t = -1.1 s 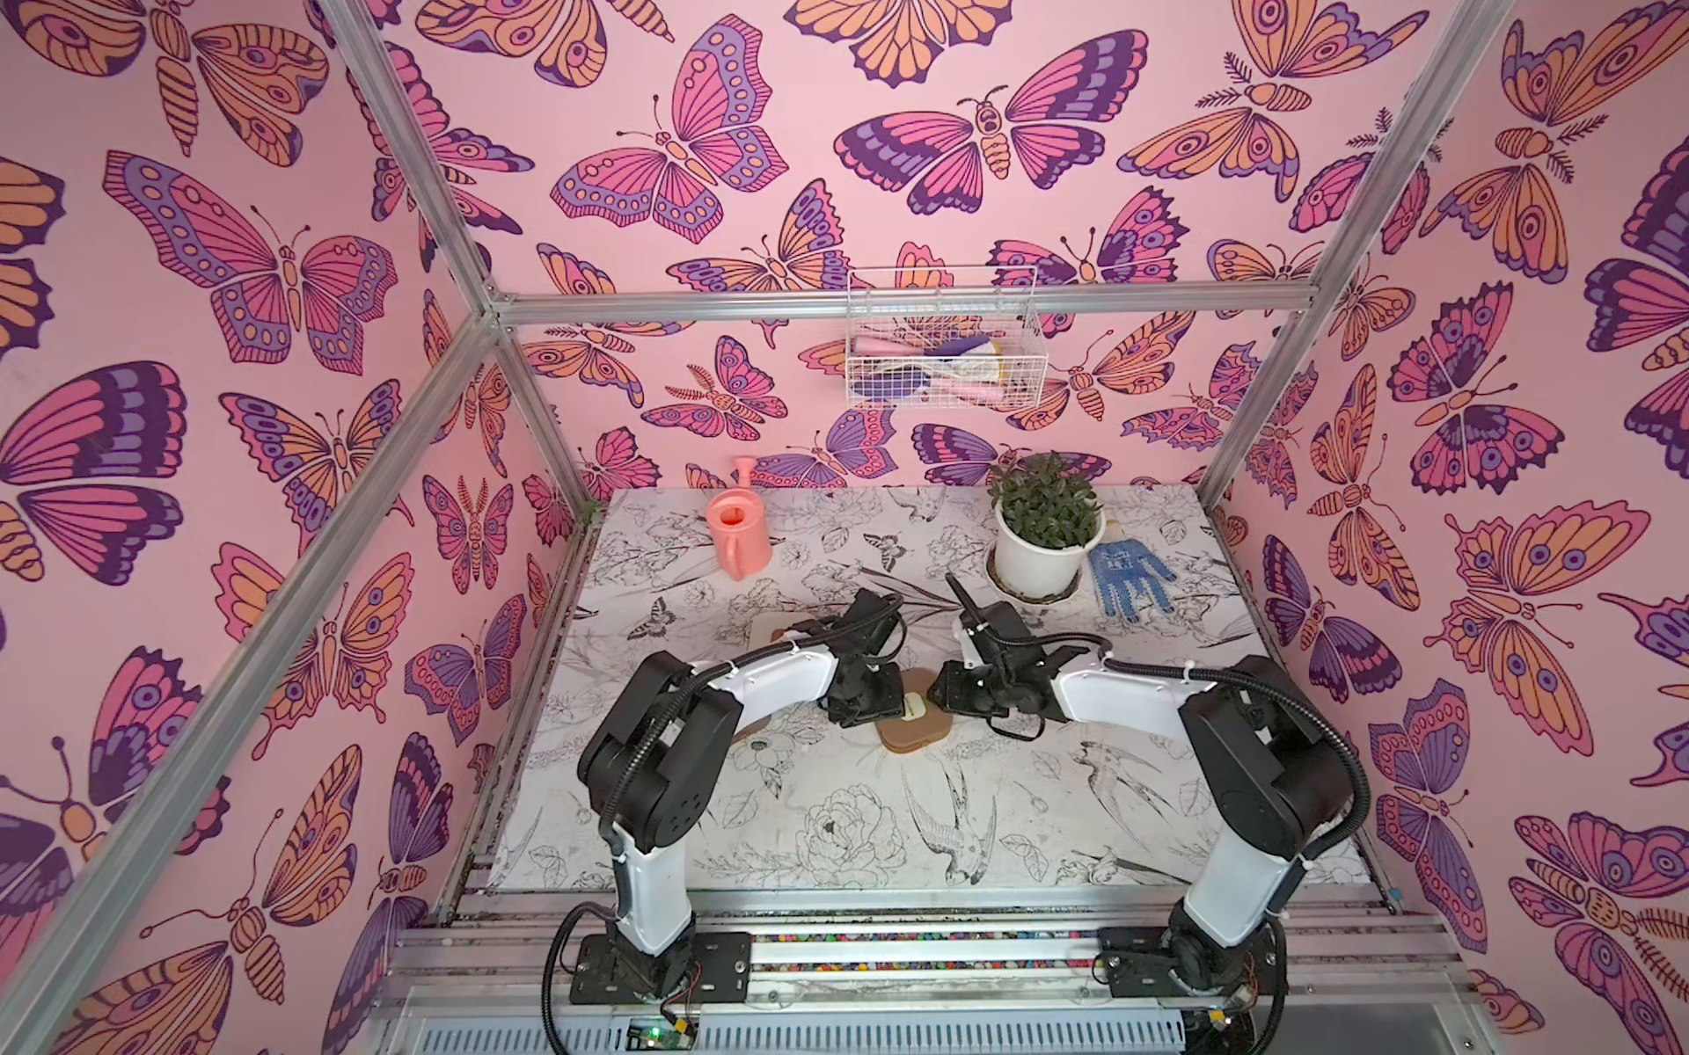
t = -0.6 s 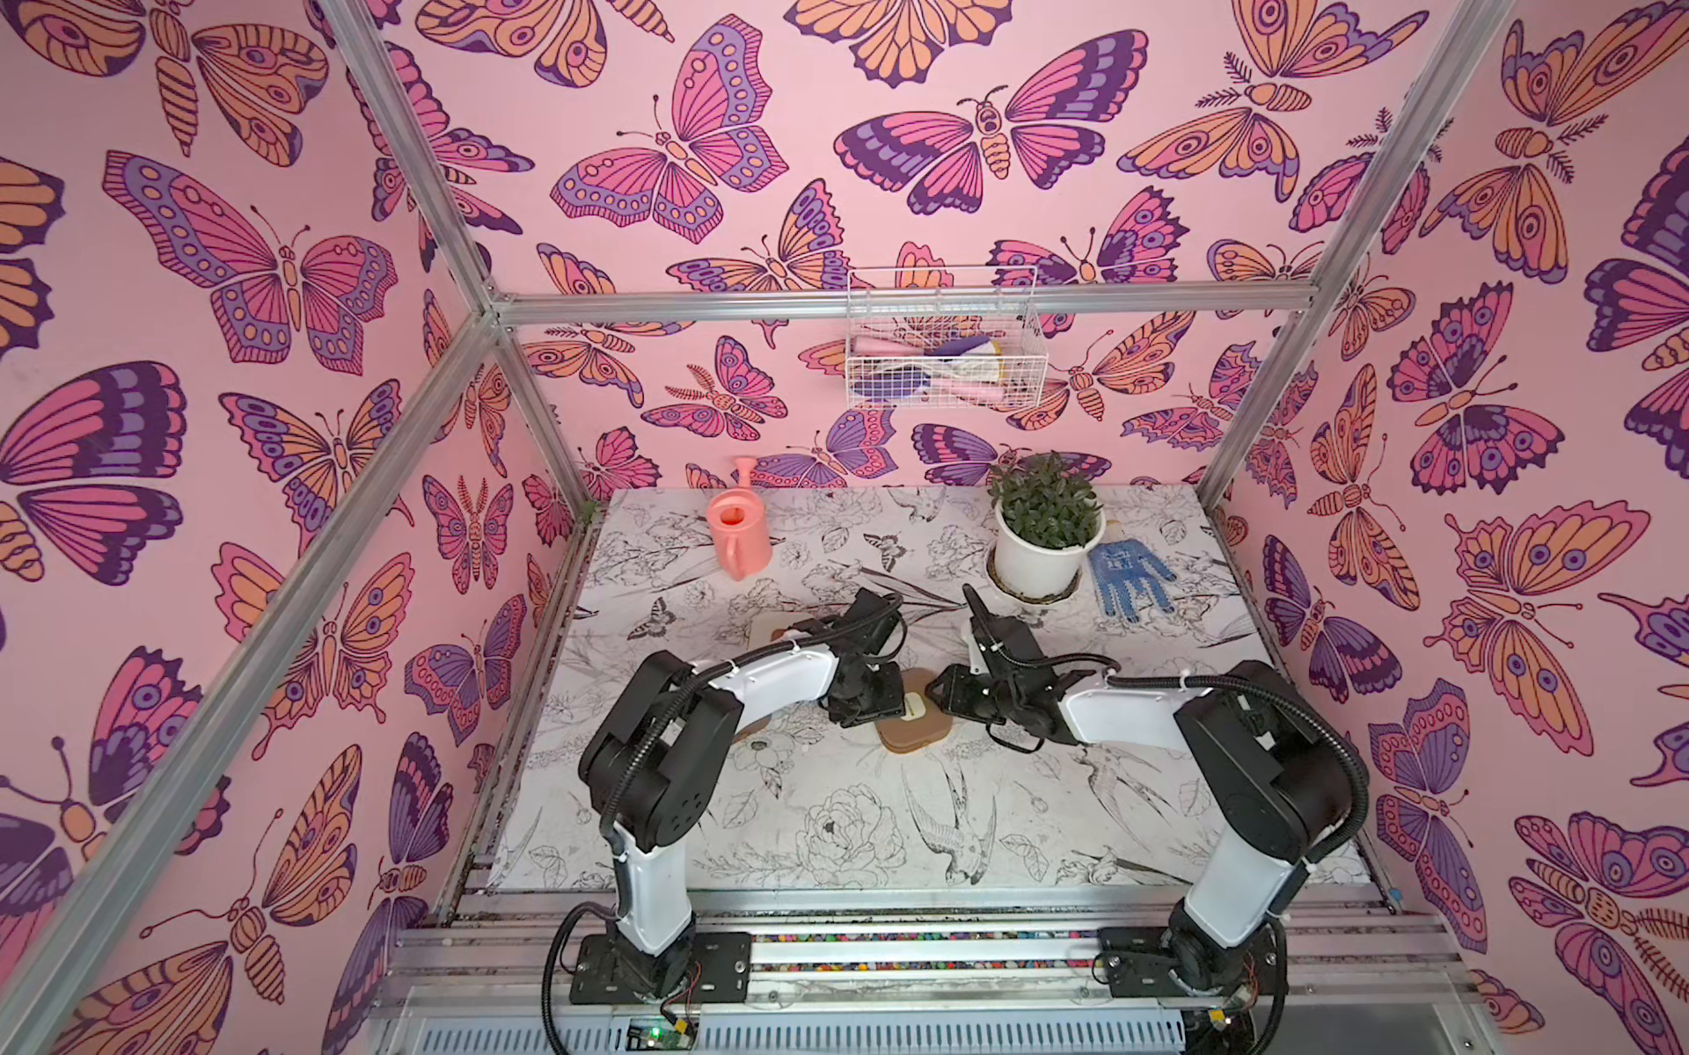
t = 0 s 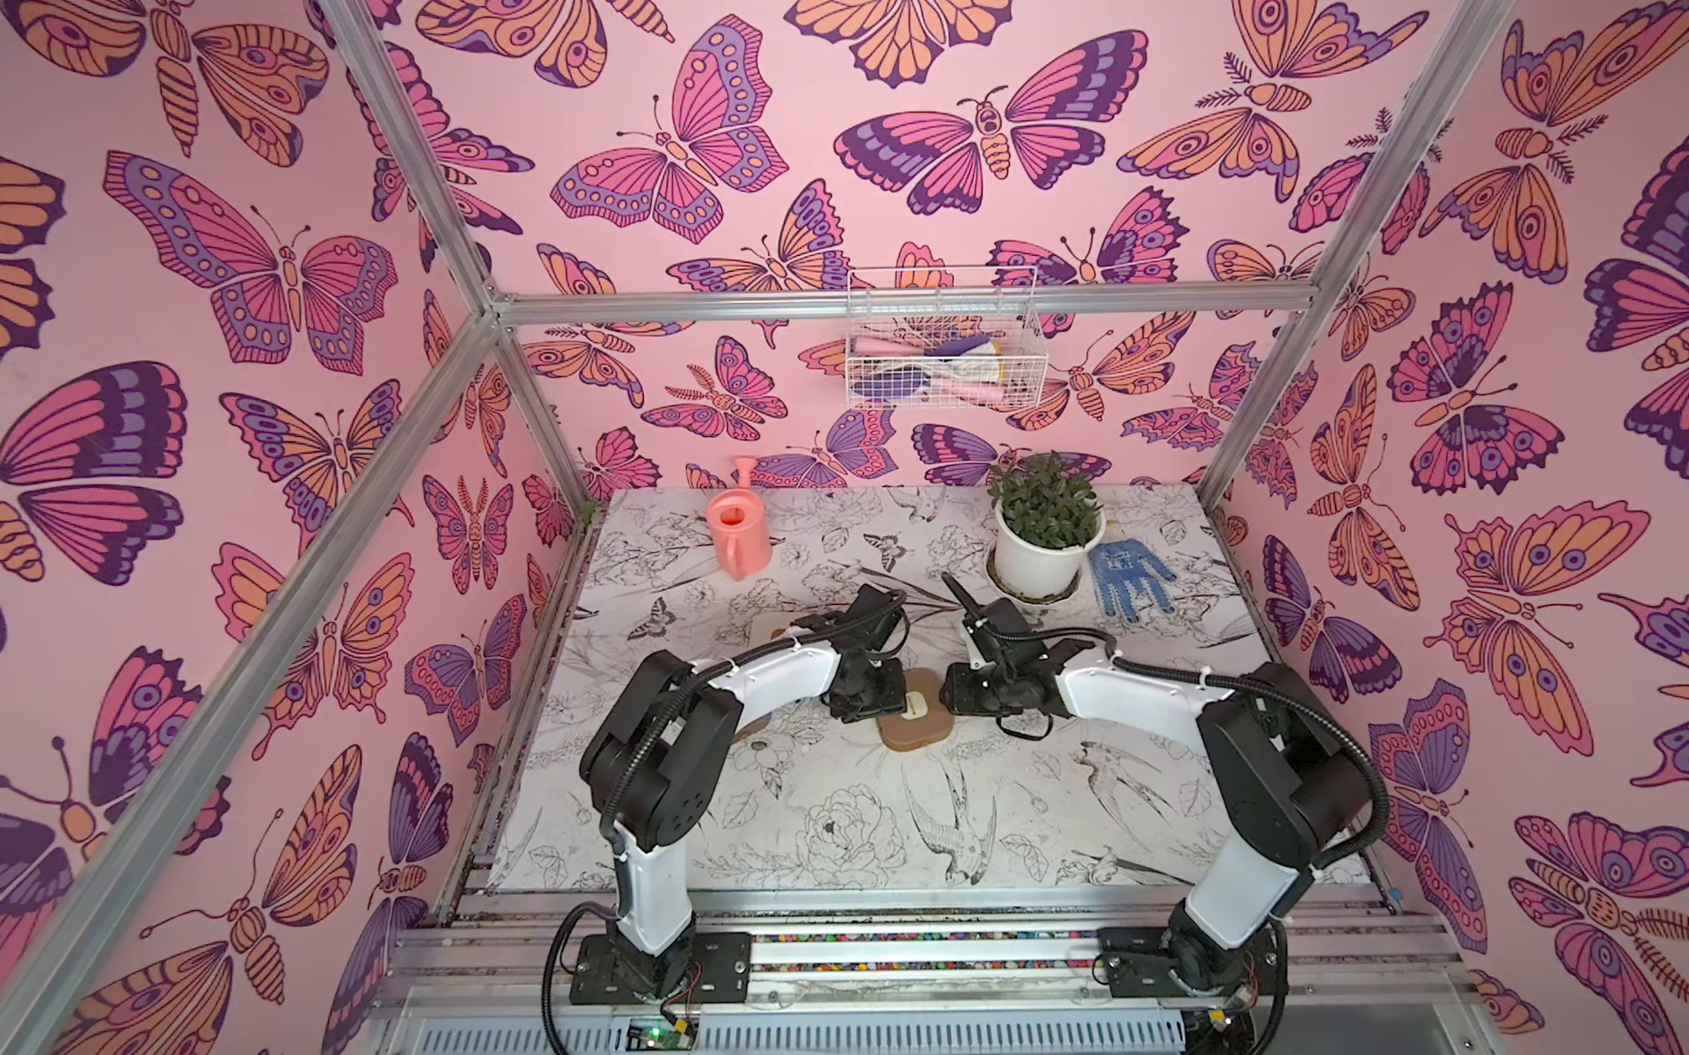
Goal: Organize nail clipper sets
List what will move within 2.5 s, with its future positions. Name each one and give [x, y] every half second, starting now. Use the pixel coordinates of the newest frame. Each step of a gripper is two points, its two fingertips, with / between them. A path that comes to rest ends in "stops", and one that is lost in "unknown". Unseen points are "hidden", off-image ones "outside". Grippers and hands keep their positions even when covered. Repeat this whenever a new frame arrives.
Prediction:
robot's left gripper: [876, 713]/[906, 707] [866, 656]/[925, 651] [669, 630]/[738, 616] [642, 689]/[704, 667] [583, 674]/[642, 642] [588, 677]/[646, 646]
robot's right gripper: [939, 695]/[962, 697] [1005, 663]/[1035, 664] [1105, 664]/[1141, 666] [1116, 667]/[1164, 670] [1105, 625]/[1168, 629] [1097, 631]/[1158, 634]

